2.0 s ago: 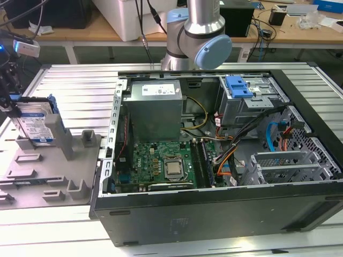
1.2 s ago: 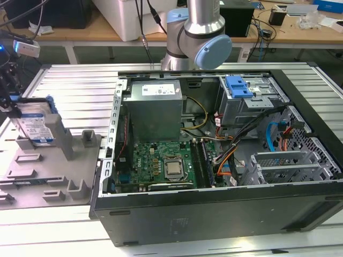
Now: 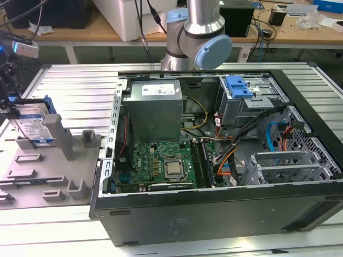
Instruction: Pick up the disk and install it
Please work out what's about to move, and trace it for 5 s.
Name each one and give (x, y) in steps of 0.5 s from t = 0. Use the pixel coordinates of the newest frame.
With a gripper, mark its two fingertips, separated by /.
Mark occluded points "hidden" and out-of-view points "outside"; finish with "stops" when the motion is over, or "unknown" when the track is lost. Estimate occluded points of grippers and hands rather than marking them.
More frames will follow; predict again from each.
hard disk in blue caddy: (36, 124) (36, 124) (36, 123) (35, 123) (35, 123) (35, 123) (35, 123) (34, 121) (33, 120) (32, 118) (31, 116)
gripper: (21, 113)/(14, 122) (20, 113)/(14, 122) (20, 113)/(14, 122) (20, 113)/(14, 122) (19, 114)/(14, 121) (19, 114)/(14, 121) (19, 114)/(14, 121) (18, 112)/(13, 120) (17, 110)/(12, 118) (15, 108)/(10, 115) (13, 106)/(8, 113)

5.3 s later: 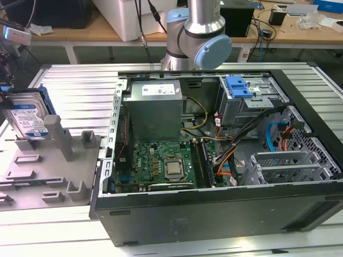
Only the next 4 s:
hard disk in blue caddy: (31, 115) (30, 113) (29, 112) (28, 109) (27, 107) (25, 106) (24, 104) (23, 102) (23, 101)
gripper: (13, 105)/(7, 113) (12, 104)/(7, 112) (11, 102)/(5, 109) (9, 99)/(4, 107) (8, 97)/(2, 104) (6, 95)/(0, 102) (5, 93)/outside (4, 91)/outside (2, 89)/outside

